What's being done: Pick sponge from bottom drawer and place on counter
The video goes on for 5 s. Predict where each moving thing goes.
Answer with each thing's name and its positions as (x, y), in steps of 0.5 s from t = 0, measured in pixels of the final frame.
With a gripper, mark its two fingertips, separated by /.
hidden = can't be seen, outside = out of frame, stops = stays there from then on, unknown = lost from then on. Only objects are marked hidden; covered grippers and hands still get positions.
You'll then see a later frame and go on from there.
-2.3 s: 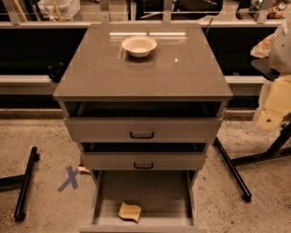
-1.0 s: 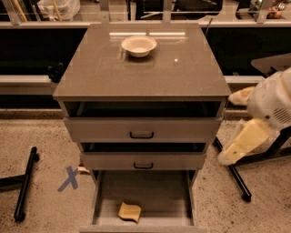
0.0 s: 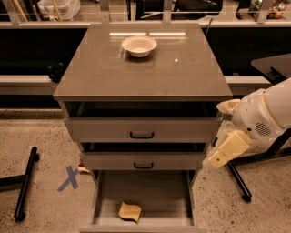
robot gripper: (218, 106)/(206, 166) (207, 123)/(193, 177) (199, 132)/(186, 183) (193, 137)/(182, 187) (188, 145)/(181, 194) (183, 155)/(178, 201) (177, 164)/(174, 207) (175, 165)/(171, 208) (169, 168)/(166, 210) (161, 169)/(161, 209) (157, 173)/(157, 211)

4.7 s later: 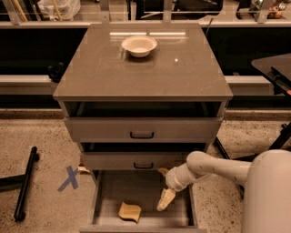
yellow sponge: (130, 212) (130, 212) (130, 212) (130, 212) (130, 212) (130, 212) (130, 212) (130, 212) (129, 212) (129, 209) (129, 203)
robot gripper: (159, 170)/(159, 209) (156, 174)/(156, 212) (154, 178)/(154, 215) (150, 180)/(151, 217) (145, 181)/(148, 218) (142, 182)/(144, 219) (140, 183)/(140, 221) (136, 185)/(136, 221) (134, 189)/(133, 222) (132, 193)/(131, 219) (132, 196)/(130, 213)

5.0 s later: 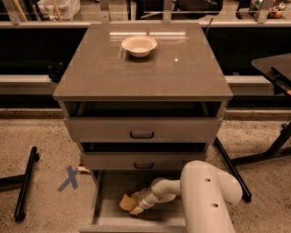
yellow sponge: (129, 203) (137, 201) (144, 201) (148, 202) (154, 201) (161, 200) (166, 199) (169, 193) (172, 185) (175, 175) (176, 161)
robot gripper: (132, 196)/(130, 213) (139, 194)/(138, 211) (146, 194)/(145, 211) (150, 194)/(150, 213) (155, 193)/(155, 212) (161, 191)/(162, 211) (166, 190)/(167, 210) (169, 184)/(170, 205) (172, 175)/(174, 197) (174, 164)/(177, 187) (175, 149)/(179, 173)

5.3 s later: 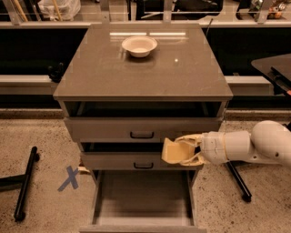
yellow sponge: (177, 152) (179, 146) (185, 129) (185, 101) (186, 77) (176, 64) (167, 55) (161, 48) (161, 45) (160, 41) (161, 40)
robot gripper: (176, 140)/(181, 164) (177, 134)/(182, 158) (183, 116)/(188, 141) (184, 88)/(189, 115) (186, 64)/(189, 92) (178, 52)/(179, 81) (170, 43)/(169, 73) (164, 37)/(162, 67) (164, 35)/(161, 63) (164, 32)/(160, 59) (165, 31)/(160, 58)

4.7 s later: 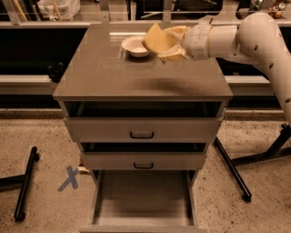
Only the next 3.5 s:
yellow sponge: (160, 40) (161, 40) (163, 40) (164, 40) (164, 41) (164, 48) (163, 66) (163, 66)
robot gripper: (164, 31)/(160, 58) (166, 32)/(161, 58) (168, 32)/(162, 58) (169, 33)/(163, 58) (170, 34)/(162, 59) (173, 32)/(162, 61) (181, 23)/(161, 68) (190, 18)/(166, 65)

